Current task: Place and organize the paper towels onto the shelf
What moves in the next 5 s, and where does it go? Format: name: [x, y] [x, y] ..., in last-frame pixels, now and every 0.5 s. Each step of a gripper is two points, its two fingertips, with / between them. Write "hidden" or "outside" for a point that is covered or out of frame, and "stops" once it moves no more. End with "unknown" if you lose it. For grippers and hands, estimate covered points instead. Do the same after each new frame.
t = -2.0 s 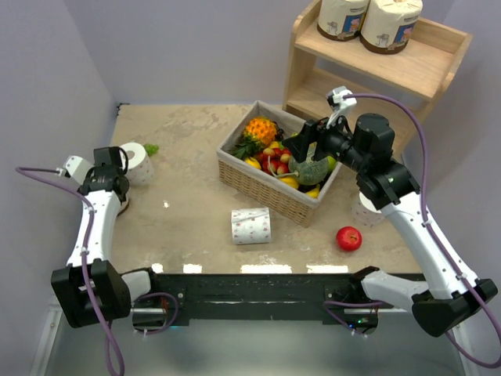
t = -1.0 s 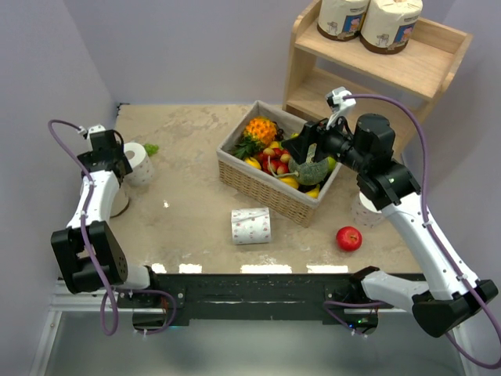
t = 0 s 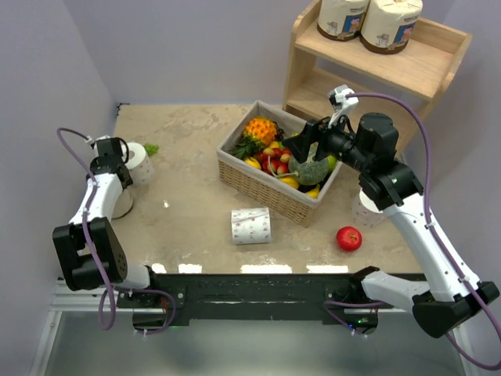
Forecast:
cream wrapped paper roll: [113, 197] [153, 197] [186, 197] [186, 197] [186, 197] [186, 197] [186, 197] [186, 197] hidden [309, 66] [359, 42]
robot's left gripper: [110, 187]/[121, 183] [147, 187]/[157, 185] [184, 187]/[201, 187] [138, 158]/[165, 148] [106, 183]/[128, 163] [94, 196]/[113, 172] [93, 198]/[112, 173] [93, 198]/[112, 173] [100, 189]/[122, 167] [118, 174]/[141, 158] [121, 173]/[144, 158]
robot's right gripper: [284, 141]/[304, 131] [286, 140]/[306, 130] [284, 141]/[304, 131] [231, 156]/[251, 144] [174, 183]/[192, 169] [168, 195]/[183, 183] [170, 201]/[184, 189] [175, 201]/[181, 193] [183, 177]/[188, 168] [261, 87]/[271, 78] [335, 49]/[349, 43]

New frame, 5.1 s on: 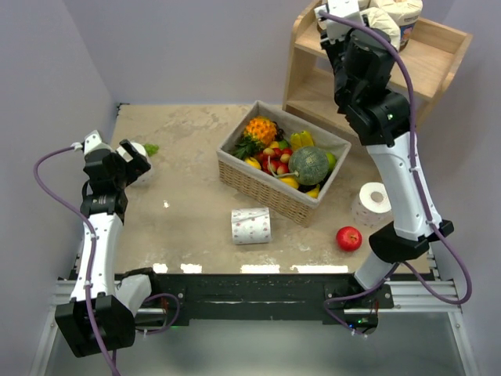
cream wrapped paper roll: [377, 33] [407, 34] [419, 36] [428, 40] [434, 42] stops
robot's left gripper: [121, 173]/[144, 158] [120, 172]/[144, 157] [120, 172]/[143, 156] [120, 172]/[143, 156] [120, 172]/[143, 156] [125, 169]/[150, 155] [148, 167]/[173, 160] [202, 201]/[219, 202] [221, 228]/[233, 231] [228, 228]/[239, 232] [237, 226]/[247, 231]
robot's right gripper: [349, 41]/[363, 36] [383, 36]/[398, 31] [392, 36]/[408, 32] [392, 35]/[422, 27] [392, 32]/[431, 23] [366, 55]/[397, 47] [284, 132]/[305, 124] [282, 145]/[304, 137] stops

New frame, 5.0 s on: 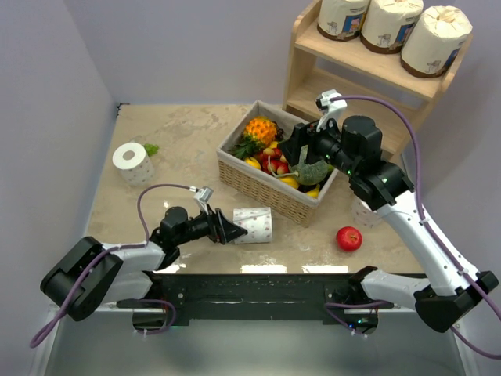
white patterned paper roll: [253, 226] [256, 226] [258, 226] [258, 226] [258, 226] [259, 226] [251, 219] [238, 210] [241, 209] [255, 209] [255, 209]
robot's left gripper: [237, 226]/[247, 231] [240, 223]/[247, 227] [237, 211]/[243, 214] [231, 229]/[243, 233] [237, 227]/[247, 233] [244, 228]/[251, 232] [236, 220]/[242, 221] [229, 215]/[238, 218] [223, 207]/[239, 212] [193, 164]/[220, 164] [163, 166]/[190, 163]
robot's right gripper: [278, 145]/[301, 136] [280, 144]/[302, 136] [283, 145]/[306, 136] [285, 147]/[308, 138] [285, 147]/[308, 138] [285, 147]/[309, 138] [287, 149]/[311, 139] [290, 149]/[316, 139] [291, 148]/[317, 138] [277, 156]/[299, 145] [237, 195]/[256, 181]

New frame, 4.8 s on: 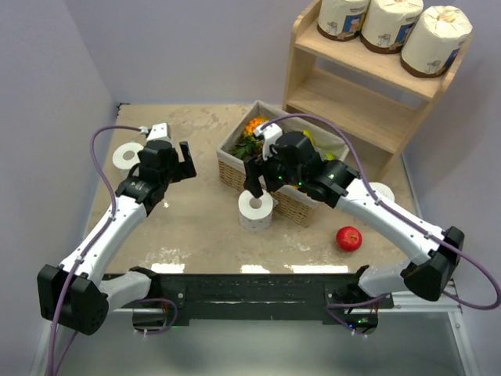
white patterned paper roll: [255, 209] [255, 209] [255, 209] [254, 212] [245, 205] hidden [346, 104] [366, 96] [376, 104] [385, 107] [387, 108]
robot's left gripper: [165, 169]/[192, 164] [162, 163]/[190, 161] [159, 162]/[187, 161] [158, 162]/[187, 160] [154, 162]/[183, 159] [148, 162]/[177, 158] [150, 162]/[180, 158] stops
robot's right gripper: [245, 185]/[264, 172] [236, 202]/[254, 189] [235, 209]/[251, 197] [239, 215]/[251, 206] [234, 211]/[241, 205] [243, 140]/[252, 133] [323, 114]/[333, 108] [352, 110]/[362, 106] [360, 113]/[370, 109] [361, 110]/[379, 103] [367, 104]/[388, 97]

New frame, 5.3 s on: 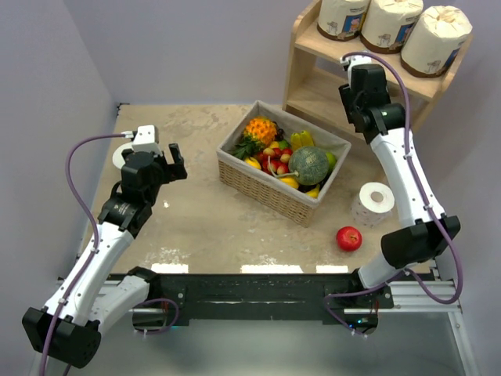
white patterned paper roll: [373, 204] [373, 204] [373, 204] [373, 204] [373, 204] [373, 204] [372, 204] [374, 200] [373, 178] [353, 137] [341, 101]
robot's right gripper: [362, 109]/[383, 103] [357, 144]/[377, 145] [357, 176]/[374, 183] [363, 181]/[381, 192] [361, 182]/[378, 194] [361, 184]/[377, 196] [363, 186]/[374, 194] [369, 186]/[376, 191] [379, 160]/[388, 164] [331, 136]/[341, 136] [332, 105]/[342, 102]

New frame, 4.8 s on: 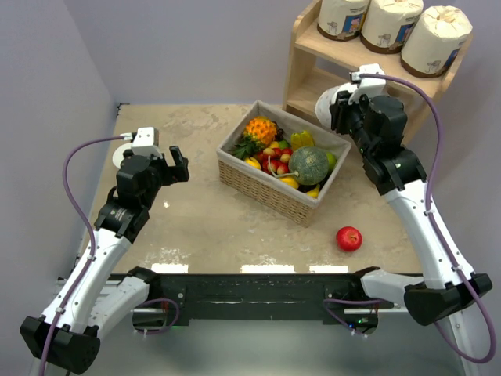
white patterned paper roll: [387, 108] [387, 108] [387, 108] [387, 108] [388, 108] [391, 109] [396, 110] stops
white patterned paper roll: [338, 106] [346, 94] [338, 94] [349, 93] [352, 95] [353, 98] [358, 102] [355, 99] stops
robot's right gripper: [333, 106]/[343, 104] [331, 97]/[341, 93] [319, 100]/[328, 95] [331, 98]/[339, 93] [339, 98]/[347, 94] [333, 104]/[341, 99] [343, 108]/[351, 104] [344, 101]/[352, 97] [337, 104]/[345, 98] [336, 107]/[343, 101] [335, 104]/[347, 95]

